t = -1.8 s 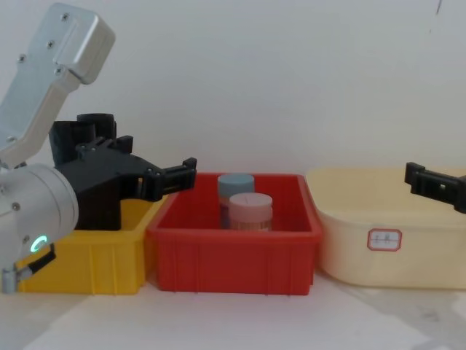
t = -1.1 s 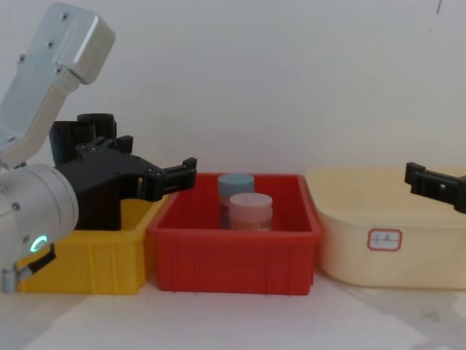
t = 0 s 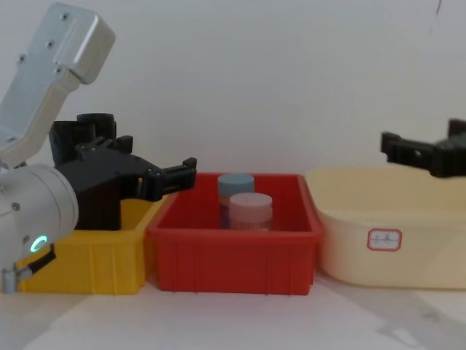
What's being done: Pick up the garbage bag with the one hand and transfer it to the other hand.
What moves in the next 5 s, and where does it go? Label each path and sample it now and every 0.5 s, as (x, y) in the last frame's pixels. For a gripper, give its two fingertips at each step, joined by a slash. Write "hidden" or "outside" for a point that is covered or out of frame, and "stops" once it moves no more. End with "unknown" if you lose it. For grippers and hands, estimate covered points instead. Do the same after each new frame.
right gripper: (386, 143)/(454, 129) (321, 109)/(381, 89) (268, 111)/(320, 94) (246, 130)/(293, 115) (239, 154)/(284, 138) (231, 175)/(275, 157) (223, 190)/(266, 168) (224, 202)/(264, 176) (226, 206)/(265, 181) (227, 212)/(267, 187) (227, 216)/(265, 190)

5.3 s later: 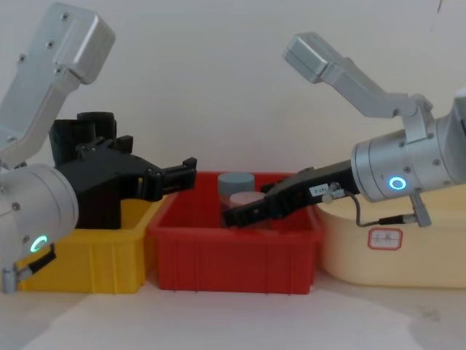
toothpick jar with pink lid: (250, 230) (249, 230) (248, 227) (252, 193) (279, 123) (325, 98) (376, 111) (426, 125) (424, 155) (423, 185) (422, 208)
left gripper: (192, 173)/(127, 146) (192, 173)/(127, 146) (192, 173)/(127, 146) (192, 173)/(127, 146) (192, 173)/(127, 146) (192, 173)/(127, 146) (192, 173)/(127, 146) (192, 173)/(127, 146) (182, 146)/(116, 120) (172, 120)/(104, 95) (154, 99)/(87, 75)
right gripper: (226, 217)/(264, 192) (228, 215)/(258, 194) (229, 211)/(256, 194) (234, 175)/(262, 157) (260, 104)/(291, 86) (305, 81)/(339, 63) (354, 96)/(390, 77) (403, 110)/(441, 92) (397, 122)/(440, 103) (391, 134)/(439, 113) (387, 144)/(438, 122)

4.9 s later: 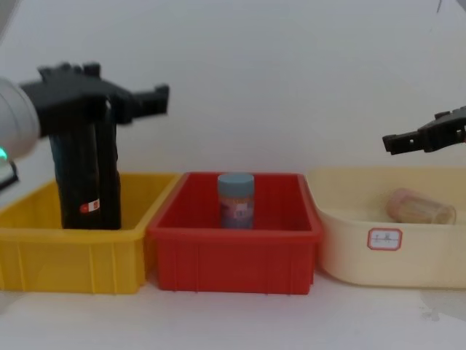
left gripper: (165, 98)/(95, 74) (110, 102)/(55, 79) (55, 106)/(16, 84) (43, 118)/(5, 97) (59, 137)/(13, 116) (76, 156)/(20, 135) (103, 146)/(43, 128) (107, 141)/(45, 125) (119, 145)/(58, 130) (122, 149)/(75, 134) (122, 150)/(88, 139)

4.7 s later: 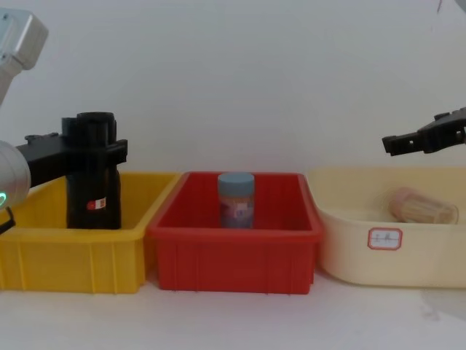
black garbage bag roll: (86, 189) (88, 188) (90, 188) (95, 152) (92, 79) (132, 74) (188, 68) (240, 57) (273, 44) (283, 40) (286, 39)
left gripper: (123, 150)/(82, 136) (122, 150)/(92, 140) (121, 150)/(102, 144) (125, 112)/(106, 107) (122, 35)/(102, 33) (159, 28)/(141, 26) (216, 21)/(197, 20) (267, 10)/(248, 10) (300, 0)/(281, 0) (309, 0)/(291, 0) (312, 0)/(293, 0)
right gripper: (386, 144)/(438, 122) (386, 144)/(438, 122) (386, 144)/(438, 122) (386, 144)/(438, 122) (386, 144)/(438, 122) (375, 135)/(426, 111) (352, 108)/(400, 88) (335, 94)/(380, 76) (329, 92)/(373, 76) (319, 82)/(362, 66) (294, 71)/(338, 54)

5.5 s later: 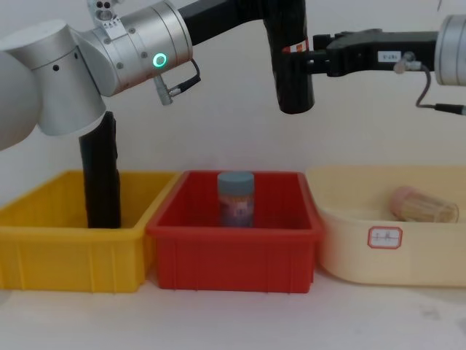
black garbage bag roll: (287, 39) (286, 39) (286, 39) (285, 40) (283, 41) (281, 41) (281, 42) (281, 42) (289, 42) (299, 42) (351, 46)
left gripper: (313, 0)/(294, 0) (313, 0)/(294, 0) (313, 0)/(294, 0) (313, 0)/(294, 0) (313, 0)/(294, 0) (313, 0)/(294, 0) (313, 0)/(294, 0) (321, 0)/(283, 0) (324, 0)/(278, 0) stops
right gripper: (275, 63)/(317, 44) (261, 61)/(303, 44) (249, 63)/(291, 45) (245, 65)/(280, 50) (247, 65)/(271, 54) (249, 64)/(268, 55) (249, 64)/(268, 55) (249, 64)/(268, 55) (257, 64)/(276, 55) (267, 64)/(287, 55) (320, 71)/(341, 61)

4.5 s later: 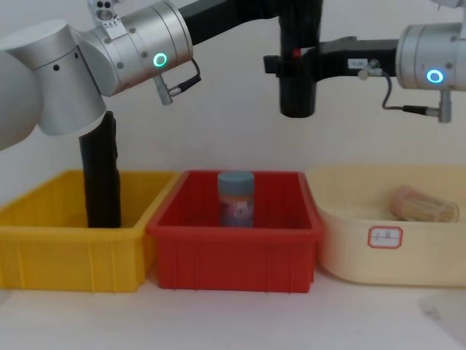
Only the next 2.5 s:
black garbage bag roll: (299, 42) (351, 46) (402, 50) (439, 99) (465, 179) (465, 226)
right gripper: (267, 64)/(287, 55) (320, 71)/(341, 61) (372, 78)/(395, 67) (412, 88)/(435, 73) (444, 101)/(465, 79) (446, 106)/(465, 81)

